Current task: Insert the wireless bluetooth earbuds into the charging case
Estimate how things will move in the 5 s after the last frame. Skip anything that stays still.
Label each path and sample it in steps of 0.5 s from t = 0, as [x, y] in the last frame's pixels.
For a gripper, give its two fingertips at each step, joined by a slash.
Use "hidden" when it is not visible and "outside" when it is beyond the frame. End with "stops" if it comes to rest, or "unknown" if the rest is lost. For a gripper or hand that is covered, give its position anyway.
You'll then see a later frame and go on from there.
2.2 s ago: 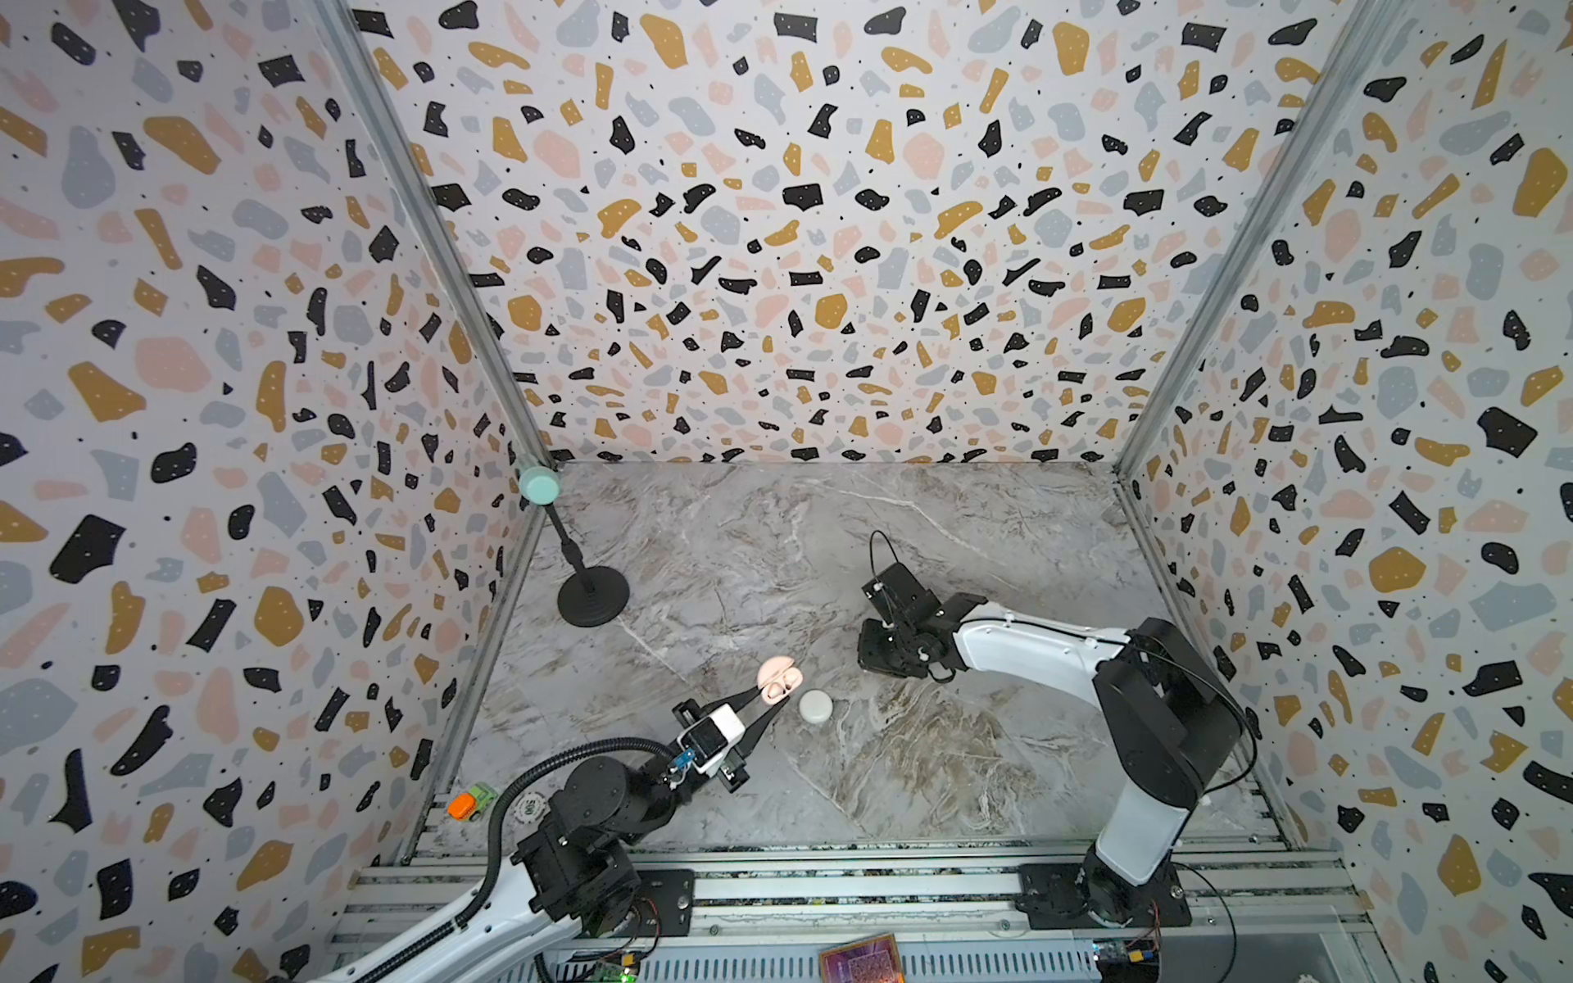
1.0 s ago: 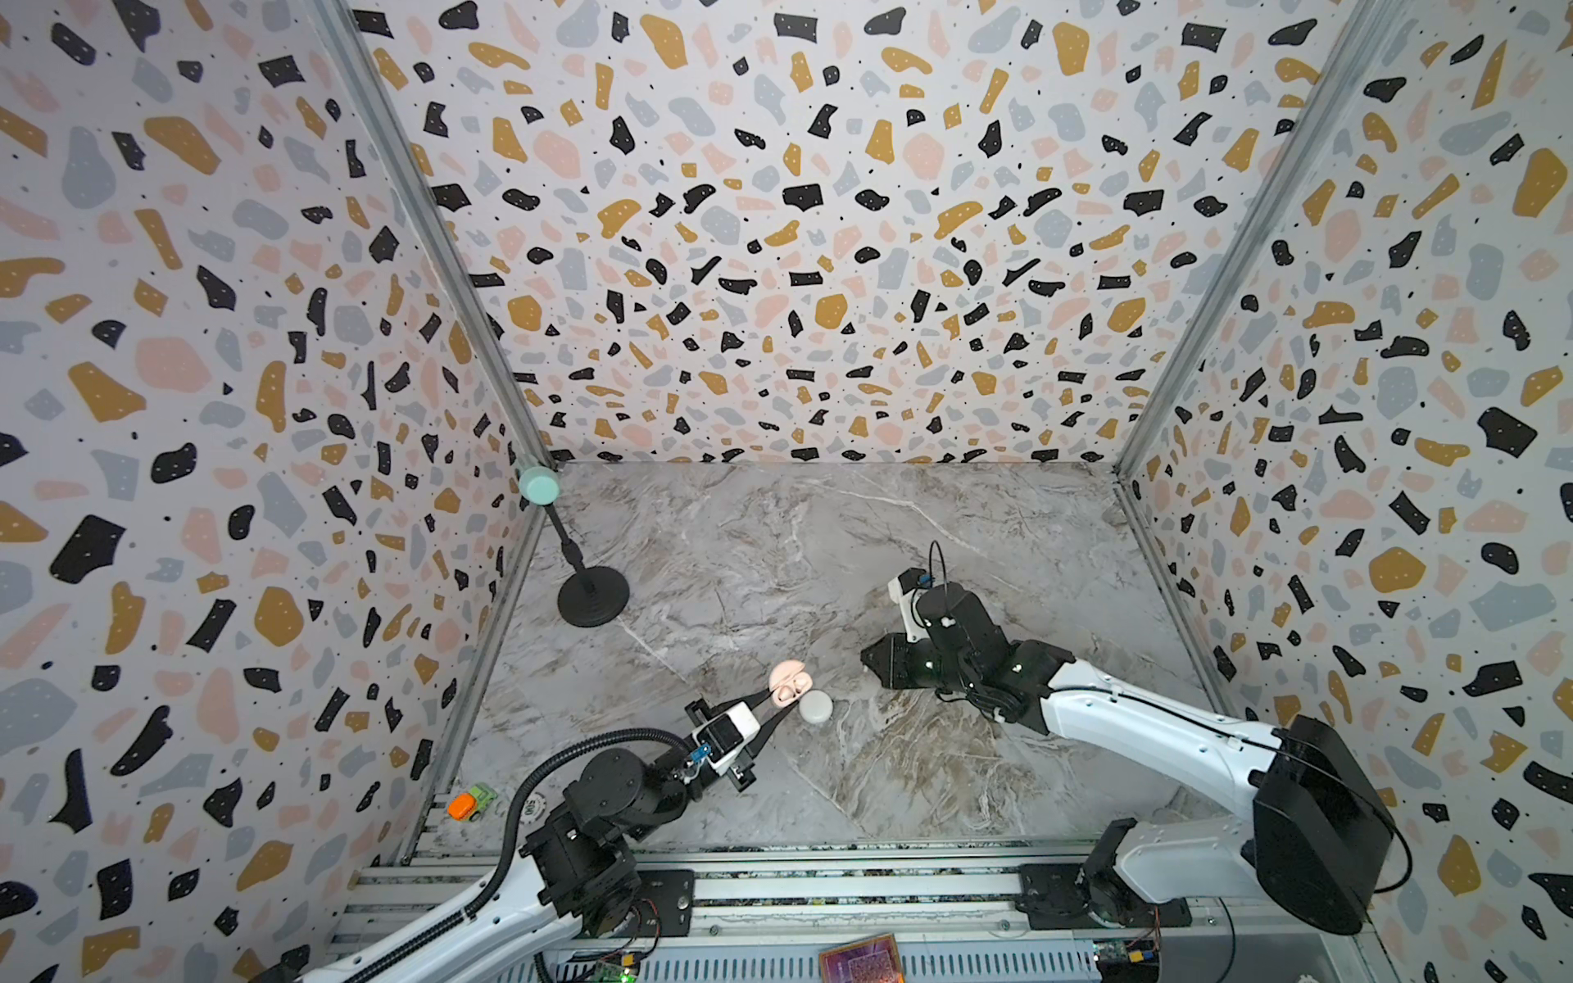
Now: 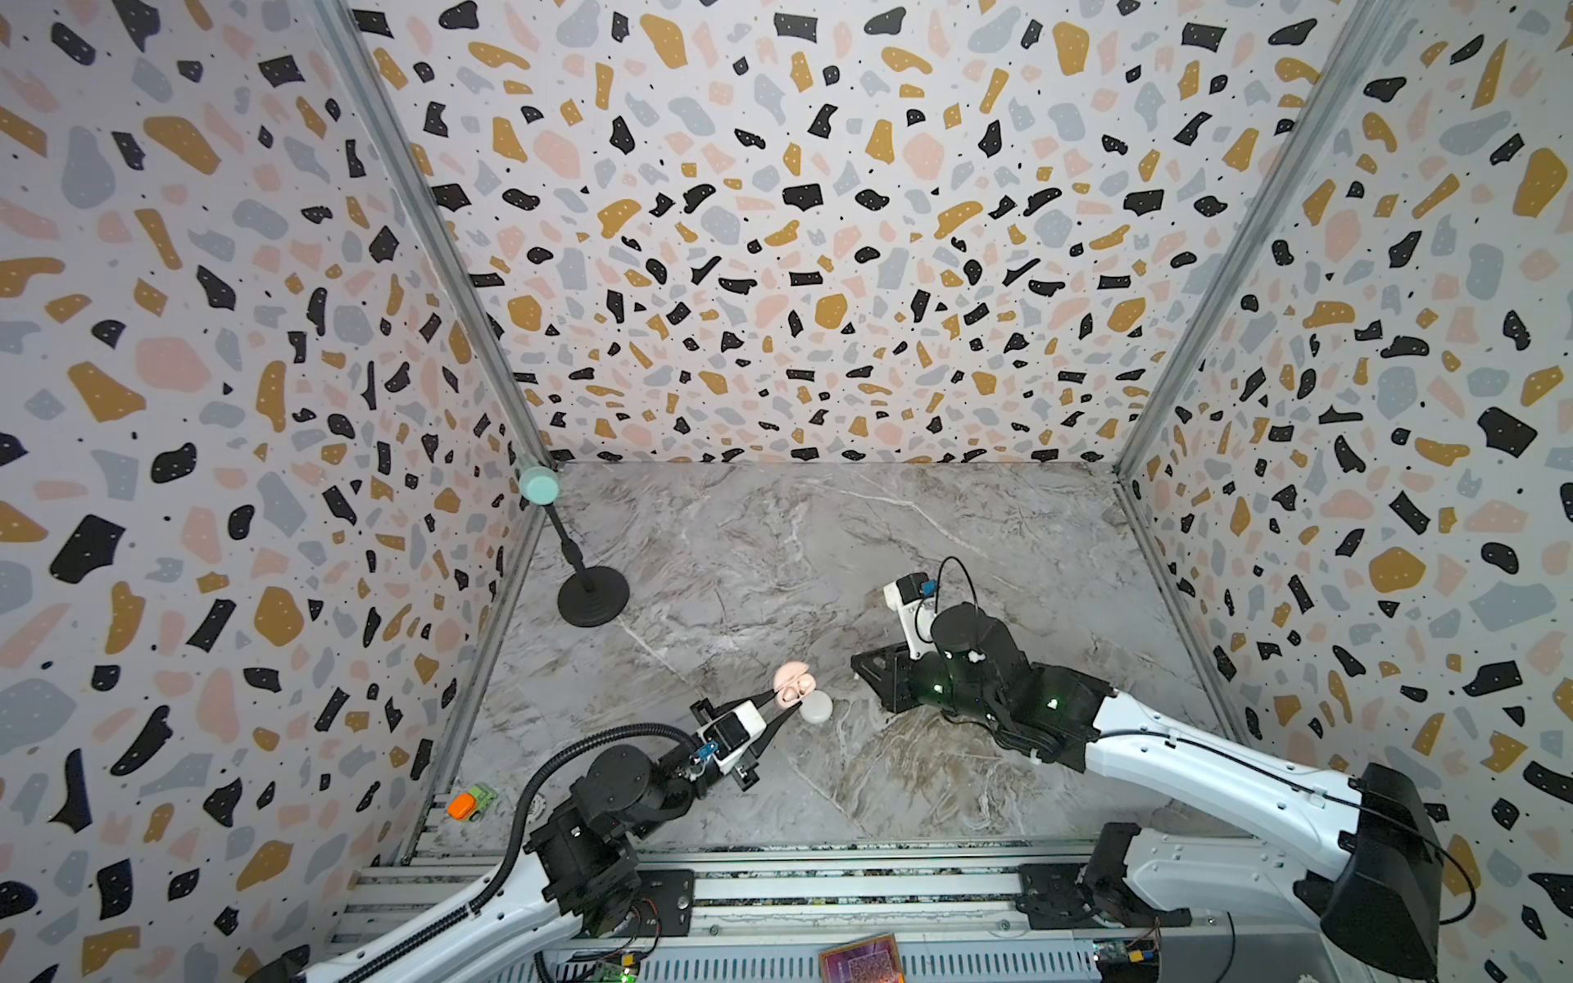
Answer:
robot's right gripper: [853, 659]/[860, 658] [848, 662]/[855, 661] [847, 656]/[854, 653] [821, 662]/[828, 657] [810, 666]/[818, 661] [803, 670]/[811, 665] stops

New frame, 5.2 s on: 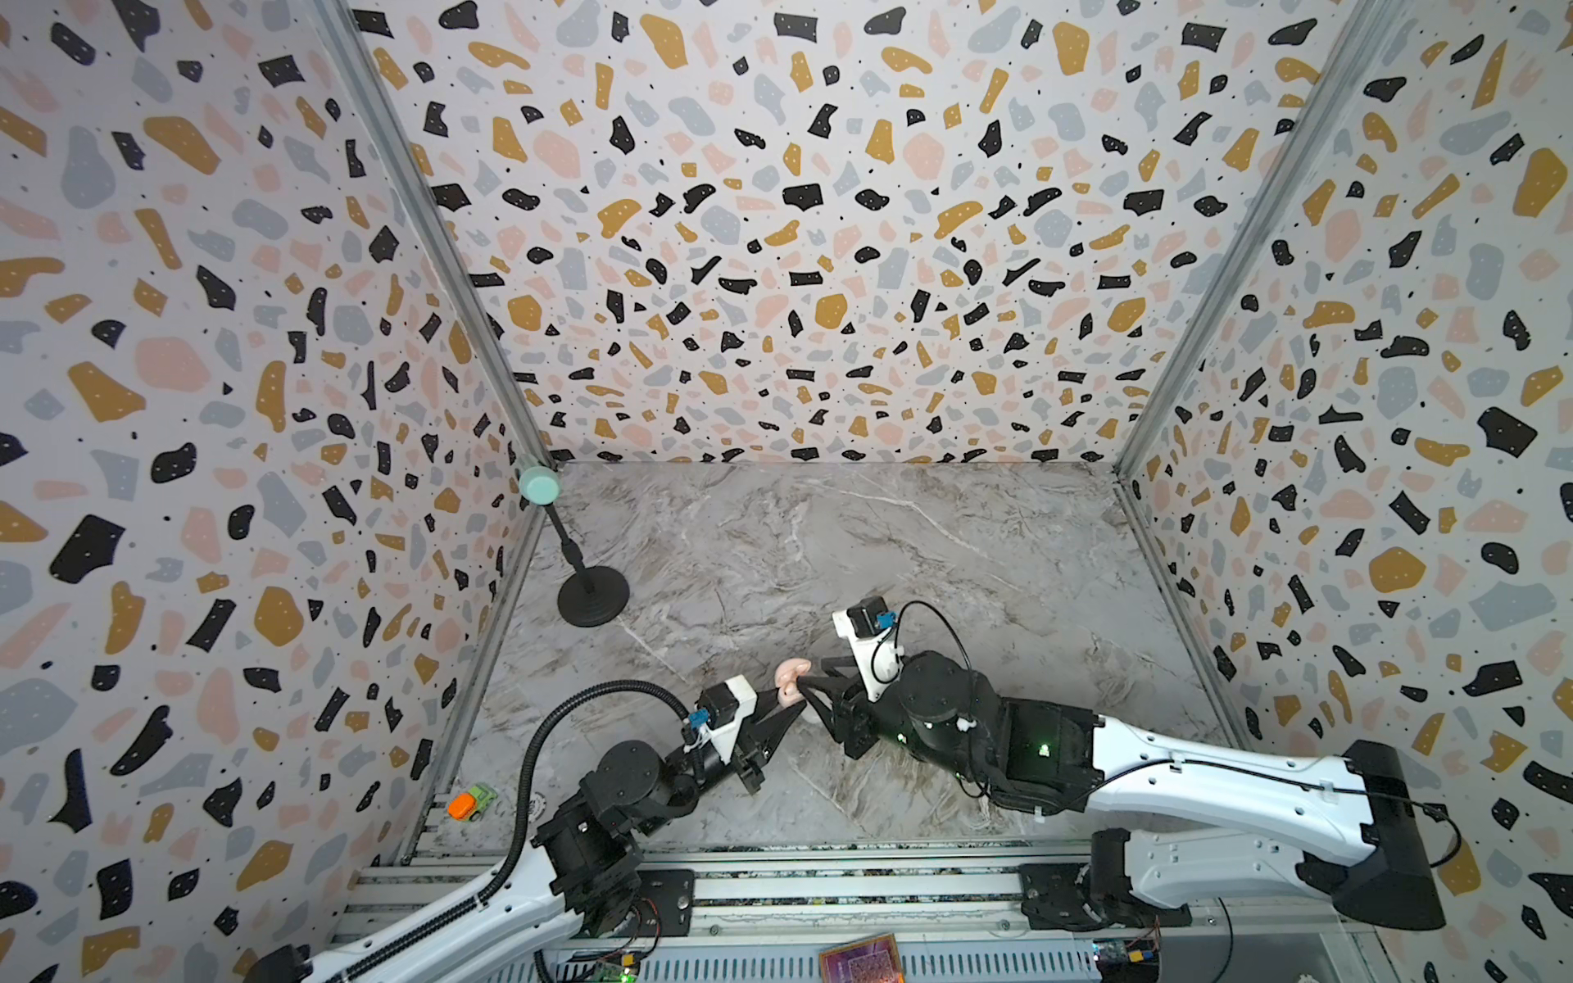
pink charging case: [794, 678] [801, 686] [807, 694] [813, 703] [817, 705] [818, 705] [819, 707] [821, 712] [821, 708] [835, 680] [831, 666]
pink earbud: [796, 683] [804, 692] [812, 701] [814, 711] hidden hidden hidden hidden hidden hidden hidden
robot's left gripper: [793, 687]/[802, 698] [795, 689]/[804, 701] [803, 699]/[811, 712] [815, 714]/[821, 728] [818, 717]/[823, 731] [818, 717]/[825, 731] [819, 714]/[825, 728] [819, 712]/[825, 726] [818, 708]/[824, 721] [831, 690]/[838, 698] [829, 676]/[838, 678]
robot's right gripper: [800, 675]/[821, 662] [799, 676]/[845, 646] [832, 666]/[868, 640] [821, 695]/[840, 662] [811, 711]/[825, 678] [809, 722]/[817, 686] [812, 729]/[817, 691] [828, 736]/[826, 691] [875, 673]/[892, 636] [903, 662]/[927, 635] [909, 674]/[933, 649]

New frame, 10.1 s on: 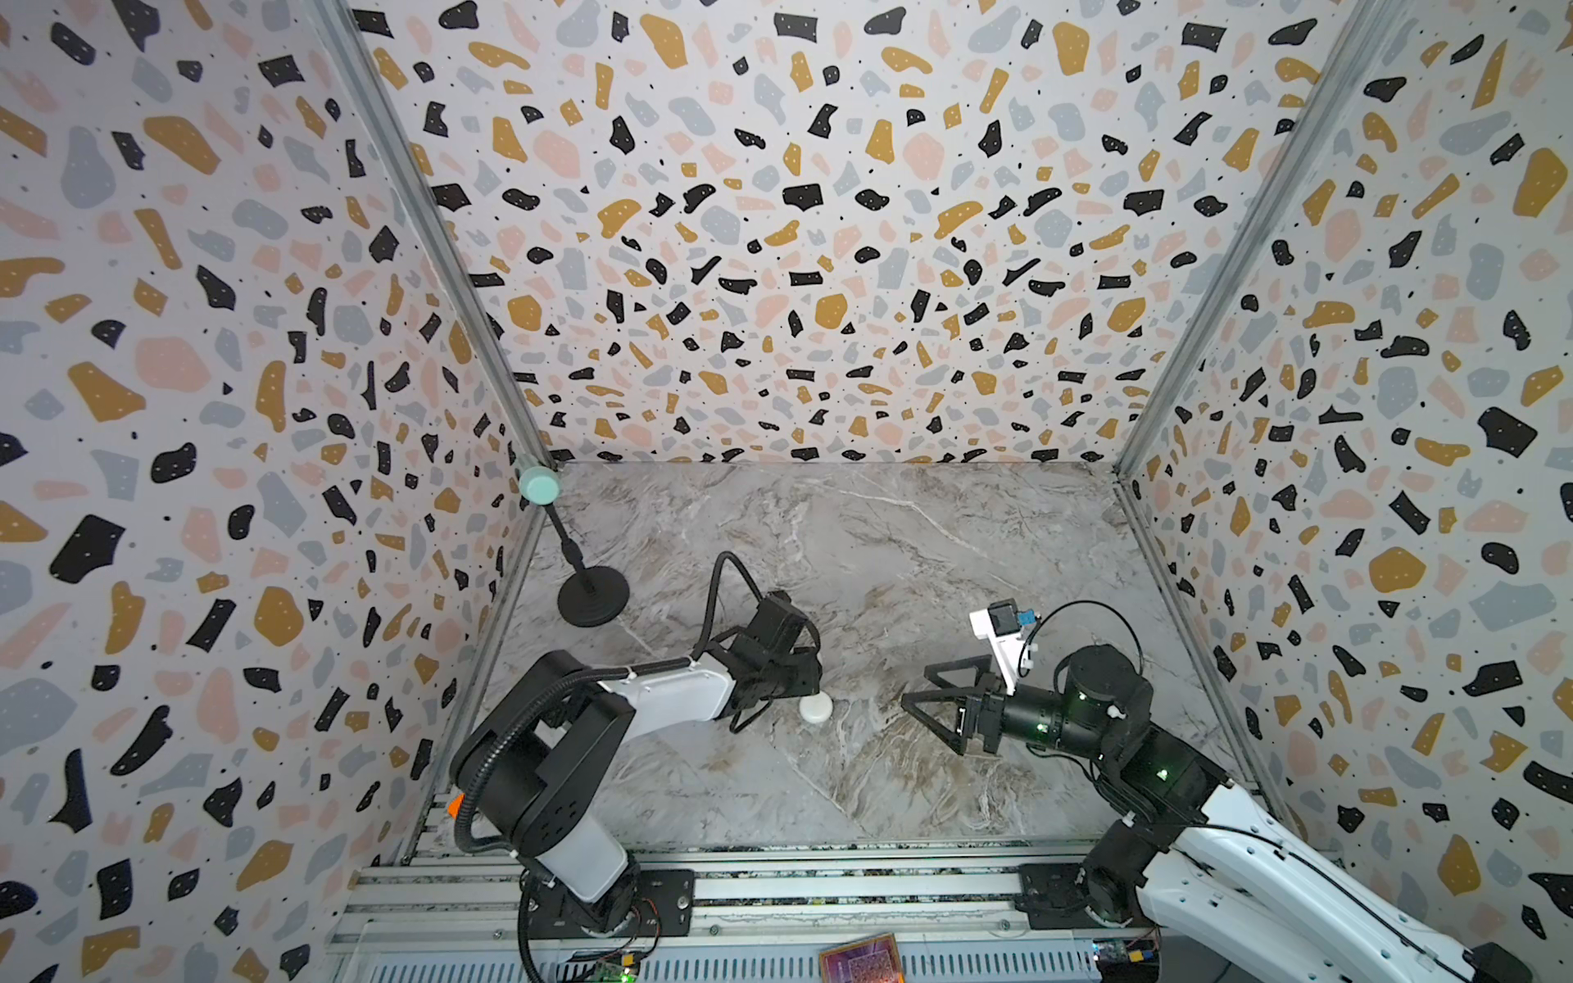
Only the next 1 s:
robot's left gripper: [793, 673]/[821, 670] [769, 614]/[825, 614] [638, 615]/[708, 604]
robot's right gripper: [905, 699]/[925, 674] [910, 684]/[938, 662] [1015, 613]/[1079, 625]

